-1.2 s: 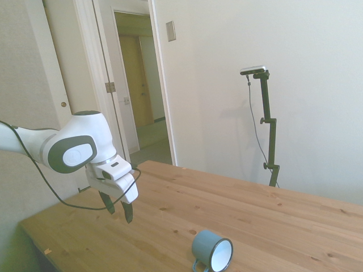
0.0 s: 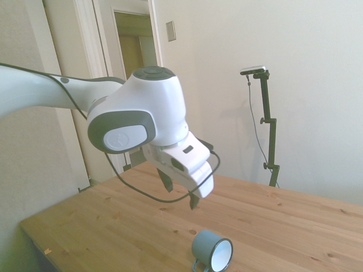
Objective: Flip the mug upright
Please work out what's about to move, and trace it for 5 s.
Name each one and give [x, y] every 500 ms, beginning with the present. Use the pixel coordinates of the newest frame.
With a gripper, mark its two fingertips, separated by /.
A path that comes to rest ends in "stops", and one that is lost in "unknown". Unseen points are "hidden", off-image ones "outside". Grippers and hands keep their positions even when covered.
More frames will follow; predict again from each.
blue enamel mug: [212, 252] [212, 252] [212, 252] [212, 252] [212, 252] [211, 252] [208, 250] [208, 250] [206, 249] [204, 245] [207, 239]
gripper: [193, 207]/[172, 190] [232, 237]/[207, 215] [237, 251]/[213, 226] [226, 252]/[204, 228] [217, 252]/[195, 230] [211, 250]/[189, 227] [210, 247]/[189, 225] [208, 248]/[188, 226] [206, 245]/[189, 228] [201, 240]/[194, 232] [196, 233]/[196, 233]

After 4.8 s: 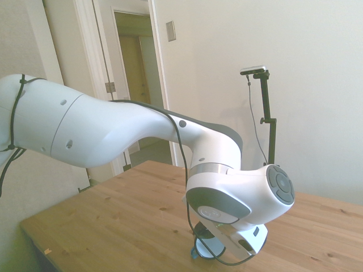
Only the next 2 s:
blue enamel mug: [208, 243] [206, 233] [209, 226] [211, 220] [215, 221]
gripper: [198, 236]/[196, 234] [198, 221]/[198, 221] [200, 201]/[200, 201] [201, 208]/[201, 208] [206, 214]/[206, 214]

